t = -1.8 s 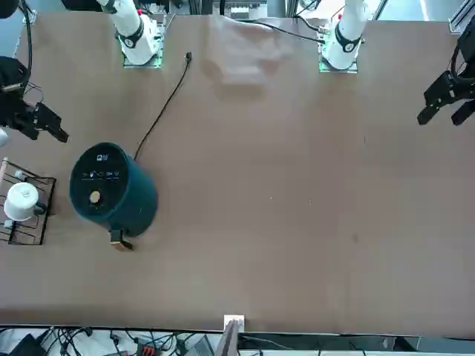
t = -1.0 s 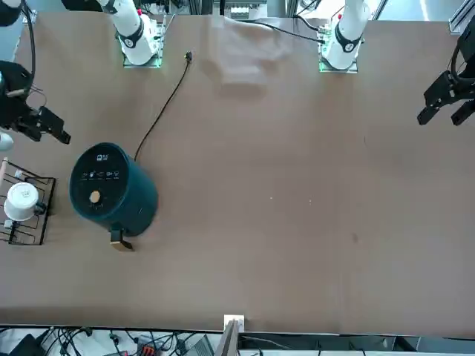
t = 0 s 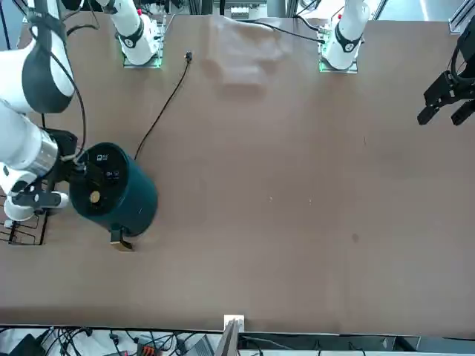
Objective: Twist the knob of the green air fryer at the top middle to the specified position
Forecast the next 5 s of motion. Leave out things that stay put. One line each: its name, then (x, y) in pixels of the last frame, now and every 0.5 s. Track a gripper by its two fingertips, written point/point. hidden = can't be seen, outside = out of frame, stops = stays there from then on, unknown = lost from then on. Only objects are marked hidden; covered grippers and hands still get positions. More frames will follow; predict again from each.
left gripper: (104, 178)/(101, 182) (104, 184)/(101, 190) (105, 189)/(100, 195) (104, 188)/(96, 196) (104, 188)/(93, 198) (104, 191)/(92, 200) (104, 193)/(91, 202) stops

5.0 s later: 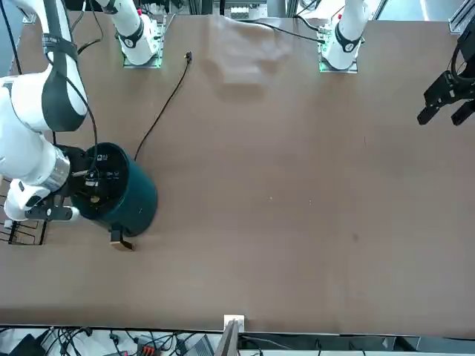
left gripper: (102, 195)/(92, 202) (101, 195)/(91, 201) (101, 195)/(91, 201) (99, 194)/(92, 201) (98, 192)/(93, 202) (95, 191)/(94, 202) (94, 191)/(95, 202) (93, 191)/(96, 201) (92, 192)/(97, 201) stops

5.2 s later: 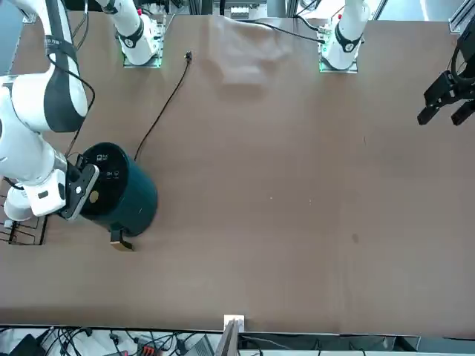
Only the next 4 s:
left gripper: (87, 188)/(101, 202) (86, 187)/(102, 202) (86, 170)/(102, 183) (91, 161)/(92, 177) (91, 168)/(82, 177) (72, 156)/(68, 161) (59, 143)/(56, 147) (56, 135)/(53, 140) (55, 133)/(52, 137)

